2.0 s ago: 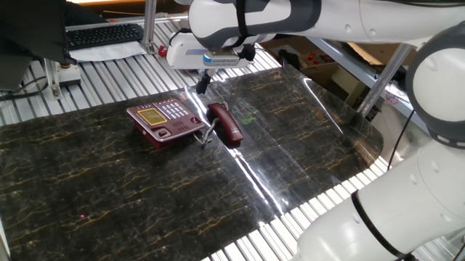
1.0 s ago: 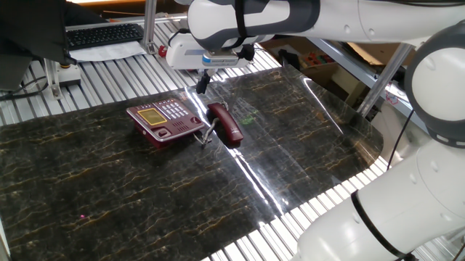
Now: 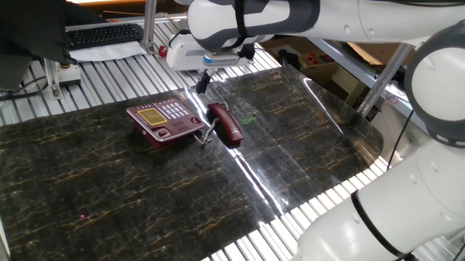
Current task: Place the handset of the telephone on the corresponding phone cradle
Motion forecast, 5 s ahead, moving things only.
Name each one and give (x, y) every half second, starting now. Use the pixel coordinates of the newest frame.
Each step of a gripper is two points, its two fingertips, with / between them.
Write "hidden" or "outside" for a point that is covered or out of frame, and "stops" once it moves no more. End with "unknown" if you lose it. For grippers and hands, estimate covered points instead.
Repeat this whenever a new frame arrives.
gripper: (200, 92)/(200, 92) (201, 92)/(201, 92) (201, 91)/(201, 91) (201, 91)/(201, 91) (201, 92)/(201, 92) (200, 94)/(200, 94) (200, 95)/(200, 95) (205, 95)/(205, 95) (208, 99)/(208, 99) (209, 102)/(209, 102) (214, 110)/(214, 110)

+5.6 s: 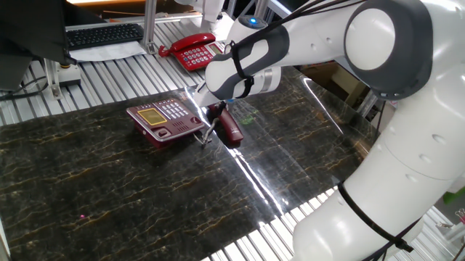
gripper: (216, 114)/(216, 114) (216, 115)/(216, 115) (214, 114)/(214, 114) (215, 112)/(215, 112) (217, 113)/(217, 113) (217, 114)/(217, 114) (217, 114)/(217, 114) (228, 115)/(228, 115) (229, 117)/(229, 117) (230, 119)/(230, 119) (231, 120)/(231, 120)

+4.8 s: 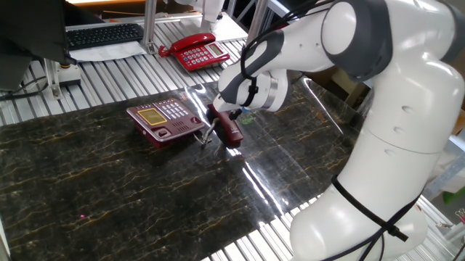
gripper: (231, 119)/(231, 119) (230, 120)/(230, 120) (230, 120)/(230, 120) (230, 120)/(230, 120) (230, 120)/(230, 120) (240, 118)/(219, 121) (240, 124)/(219, 127) stops

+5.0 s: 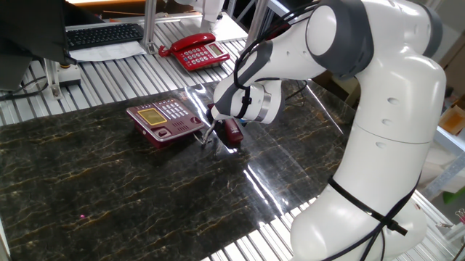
maroon telephone handset: (225, 123) (225, 123) (225, 123) (225, 123) (226, 123) (226, 123) (227, 123) (227, 123) (228, 117) (226, 108) (219, 104)
gripper: (241, 126)/(220, 129) (241, 126)/(220, 129) (241, 128)/(220, 131) (241, 128)/(220, 131) (241, 128)/(220, 131) (241, 128)/(220, 132) (241, 128)/(220, 132) (241, 128)/(220, 132) (236, 127)/(225, 129) (234, 115)/(224, 117) (224, 110)/(212, 110)

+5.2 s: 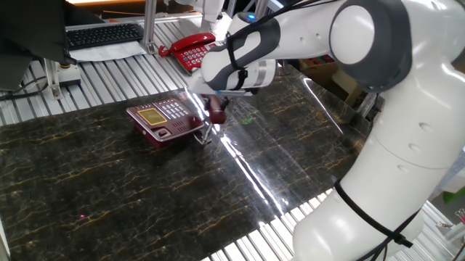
maroon telephone handset: (215, 104) (208, 104) (207, 104) (206, 104) (206, 104) (206, 104) (203, 104) (198, 106) (191, 108) (186, 110) (182, 110)
gripper: (220, 110)/(208, 110) (212, 112)/(199, 110) (211, 113)/(198, 109) (210, 114)/(197, 108) (210, 115)/(198, 108) (210, 114)/(197, 109) (208, 114)/(195, 110) (198, 116)/(184, 112) (193, 118)/(180, 112) (189, 119)/(178, 111) (186, 120)/(175, 112)

